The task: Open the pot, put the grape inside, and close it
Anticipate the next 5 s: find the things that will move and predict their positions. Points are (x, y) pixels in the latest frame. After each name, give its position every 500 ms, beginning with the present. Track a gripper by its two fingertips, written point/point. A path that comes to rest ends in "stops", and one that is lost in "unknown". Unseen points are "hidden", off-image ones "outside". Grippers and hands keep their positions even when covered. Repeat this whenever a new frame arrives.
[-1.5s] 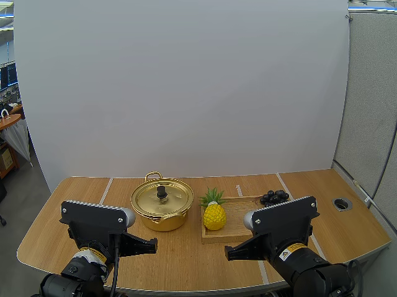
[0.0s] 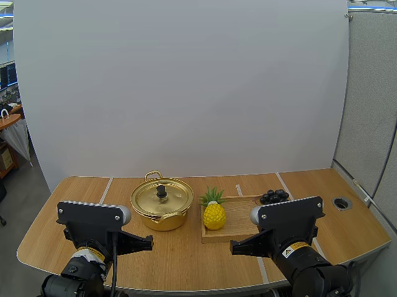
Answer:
left gripper: (107, 217)/(110, 217) (93, 197)/(98, 197) (80, 177)/(85, 178) (93, 166)/(98, 166) (112, 151)/(116, 151) (122, 161)/(132, 152) (133, 171)/(148, 153) (146, 179)/(162, 171) (151, 182)/(166, 184) (155, 186)/(167, 190) (157, 190)/(166, 192)
right gripper: (268, 215)/(272, 214) (266, 194)/(272, 194) (265, 174)/(273, 173) (280, 161)/(285, 160) (276, 170)/(281, 170) (264, 171)/(281, 176) (254, 164)/(284, 179) stops

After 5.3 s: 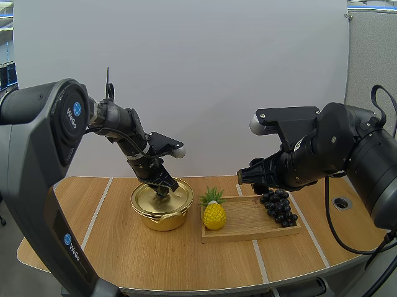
gold pot lid with black knob: (162, 197) (155, 132) (148, 66) (142, 24) (139, 15) (136, 5) (134, 0) stops
bunch of dark grapes: (279, 209) (279, 209) (279, 209) (279, 209) (279, 209) (279, 209) (279, 209) (279, 209) (279, 207) (280, 201) (282, 187)
left gripper: (158, 192)/(166, 193) (149, 129)/(157, 130) (140, 65)/(147, 66) (133, 24)/(141, 25) (130, 15)/(138, 16) (127, 5)/(135, 7) (125, 0)/(133, 1) stops
right gripper: (252, 163)/(283, 179) (253, 164)/(284, 179) (253, 164)/(284, 179) (256, 168)/(285, 181) (260, 178)/(286, 186) (265, 189)/(287, 191) (268, 200)/(288, 197) (268, 211)/(289, 205) (271, 215)/(288, 206) (274, 207)/(289, 200) (276, 192)/(289, 186)

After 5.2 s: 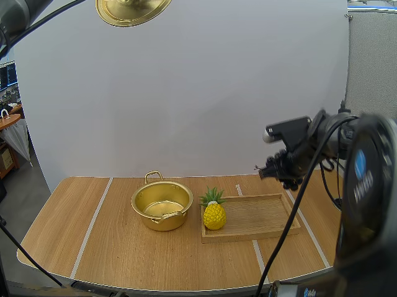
bunch of dark grapes: (282, 170) (233, 134) (176, 140) (168, 165) (164, 182) (163, 189) (160, 198) (162, 202) (163, 202) stops
right gripper: (275, 174)/(289, 168) (226, 142)/(239, 131) (169, 147)/(181, 135) (162, 171)/(172, 160) (158, 187)/(167, 176) (157, 194)/(166, 183) (153, 203)/(164, 191) (152, 205)/(166, 195) (149, 194)/(167, 187) (151, 160)/(169, 158) (168, 145)/(197, 154)

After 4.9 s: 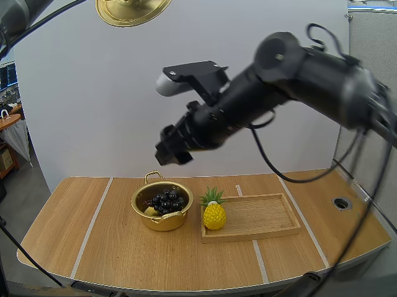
gold pot lid with black knob: (134, 0) (134, 0) (134, 0) (134, 0) (134, 1) (139, 45) (149, 102) (159, 158) (162, 183) (162, 189) (163, 194)
left gripper: (125, 0)/(133, 1) (125, 0)/(133, 1) (125, 0)/(133, 1) (125, 0)/(133, 1) (125, 0)/(133, 2) (131, 42)/(140, 44) (142, 98)/(151, 99) (155, 154)/(162, 156) (158, 179)/(166, 181) (158, 185)/(166, 187) (159, 190)/(167, 192)
right gripper: (164, 135)/(187, 159) (185, 184)/(234, 135) (213, 217)/(252, 183) (219, 222)/(262, 185) (222, 223)/(265, 186) stops

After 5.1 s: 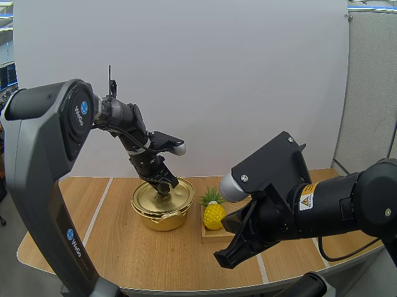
left gripper: (159, 191)/(167, 193) (158, 193)/(166, 194) (156, 194)/(165, 197) (146, 192)/(166, 205) (130, 156)/(158, 165) (93, 127)/(147, 136) (68, 161)/(126, 181) (78, 178)/(131, 192) (73, 171)/(122, 176) (73, 169)/(115, 168) (91, 191)/(117, 190)
right gripper: (223, 223)/(266, 186) (224, 223)/(266, 186) (224, 223)/(267, 186) (224, 223)/(267, 186) (226, 222)/(268, 185) (230, 218)/(272, 183) (239, 212)/(286, 175) (246, 173)/(298, 152) (254, 179)/(296, 166) (261, 187)/(293, 180) (264, 200)/(283, 196)

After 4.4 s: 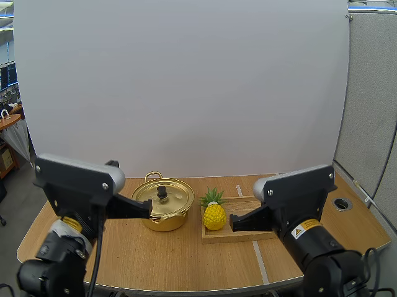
left gripper: (69, 165)/(114, 163) (88, 186)/(116, 186) (106, 207)/(119, 208) (115, 217)/(120, 217) (111, 217)/(115, 217) (110, 217)/(114, 217) (106, 217)/(110, 217) (103, 216)/(107, 216) stops
right gripper: (261, 184)/(295, 177) (263, 197)/(285, 192) (266, 210)/(275, 208) (268, 215)/(272, 214) (268, 215)/(272, 214) (268, 215)/(272, 214) (268, 215)/(272, 214) (268, 215)/(272, 214) (270, 215)/(274, 214) (274, 214)/(277, 214) (277, 214)/(281, 214)

